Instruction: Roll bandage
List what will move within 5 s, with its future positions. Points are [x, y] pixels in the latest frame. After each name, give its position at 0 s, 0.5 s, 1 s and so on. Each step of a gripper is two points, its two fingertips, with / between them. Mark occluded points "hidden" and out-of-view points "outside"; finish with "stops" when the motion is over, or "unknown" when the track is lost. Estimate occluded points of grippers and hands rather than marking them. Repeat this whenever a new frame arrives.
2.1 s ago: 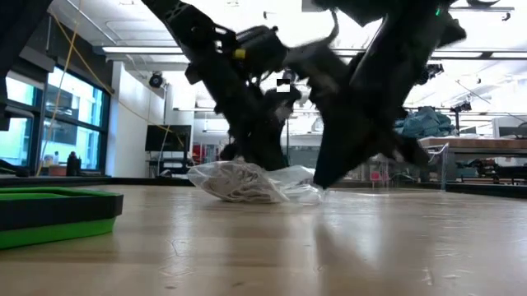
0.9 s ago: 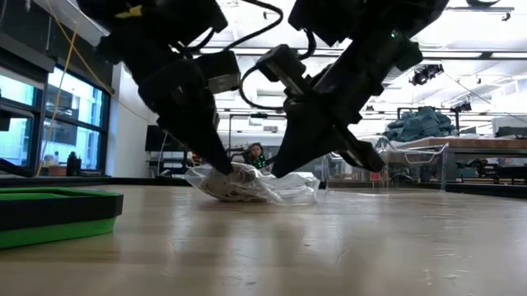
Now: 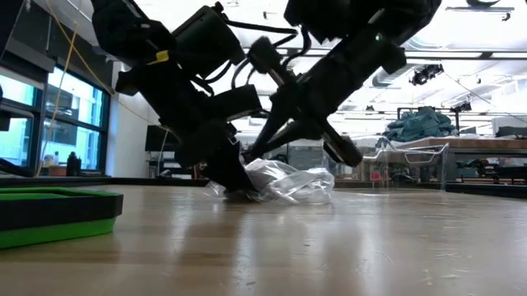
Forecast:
clear plastic bag with rolled bandage: [272, 182] [272, 182] [265, 183] [252, 186] [254, 185] [276, 186] [276, 186] [286, 186] [307, 175] [373, 101] [398, 95]
robot's left gripper: [246, 212]/[246, 212] [247, 212]/[247, 212] [232, 223]/[232, 223] [218, 215]/[218, 215] [230, 190]/[230, 190] [228, 148]/[228, 148] [228, 134]/[228, 134] [219, 176]/[219, 176] [234, 213]/[234, 213] [228, 129]/[228, 129] [256, 83]/[256, 83]
robot's right gripper: [251, 155]/[251, 155] [266, 189]/[266, 189] [291, 210]/[291, 210] [328, 178]/[328, 178] [306, 203]/[306, 203] [312, 147]/[312, 147] [374, 141]/[389, 149] [314, 205]/[351, 218] [320, 205]/[328, 209] [374, 79]/[374, 79] [380, 61]/[380, 61]

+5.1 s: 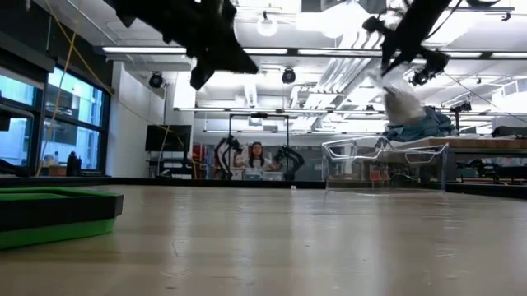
clear plastic bag with rolled bandage: [400, 99] [382, 161] [385, 163] [389, 164] [384, 165] [348, 163] [311, 161] [293, 155] [275, 150] [252, 149] [241, 152]
clear plastic bin: [384, 166] [384, 166] [384, 166] [384, 166] [377, 166] [346, 164] [315, 162] [297, 158] [280, 153] [259, 152] [251, 155]
robot's left gripper: [257, 76]/[257, 76] [250, 26]/[250, 26] [249, 30]/[249, 30] [244, 43]/[244, 43] [239, 56]/[239, 56] [237, 57]/[237, 57] [201, 73]/[201, 73] [172, 69]/[172, 69] stops
robot's right gripper: [380, 72]/[380, 72] [385, 137]/[385, 137] [383, 137]/[399, 139] [416, 118]/[437, 118] [429, 147]/[447, 141] [395, 168]/[413, 167] [375, 164]/[394, 164] [456, 178]/[467, 177] [360, 177]/[391, 185] [318, 163]/[343, 175] [326, 164]/[352, 176]

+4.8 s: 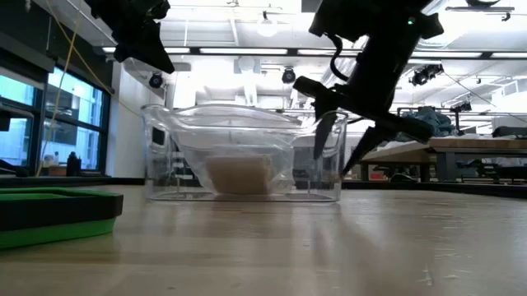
clear plastic bag with rolled bandage: [235, 152] [249, 152] [249, 152] [258, 152] stops
clear plastic bin: [245, 155] [260, 155] [260, 155] [270, 155] stops
robot's left gripper: [173, 73]/[173, 73] [177, 64]/[178, 64] [189, 48]/[190, 46] outside [160, 57]/[160, 54] [141, 79]/[141, 79] [143, 99]/[143, 99] stops
robot's right gripper: [315, 159]/[340, 173] [326, 150]/[353, 161] [337, 136]/[363, 146] [336, 87]/[355, 101] [336, 56]/[350, 73] [340, 49]/[354, 65] [397, 33]/[397, 34] [374, 56]/[374, 56] [394, 62]/[394, 62] [420, 95]/[420, 95] [416, 71]/[416, 71]

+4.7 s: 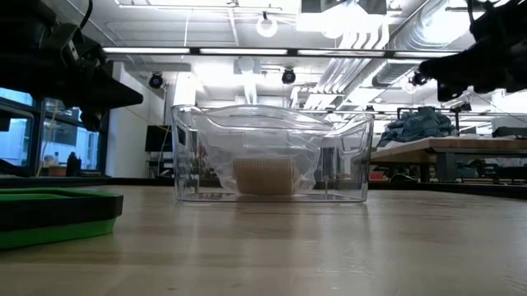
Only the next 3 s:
robot's left gripper: [143, 101]/[143, 101] [143, 102]/[143, 102] [143, 101]/[143, 101] [142, 91]/[142, 91] [141, 71]/[141, 71] stops

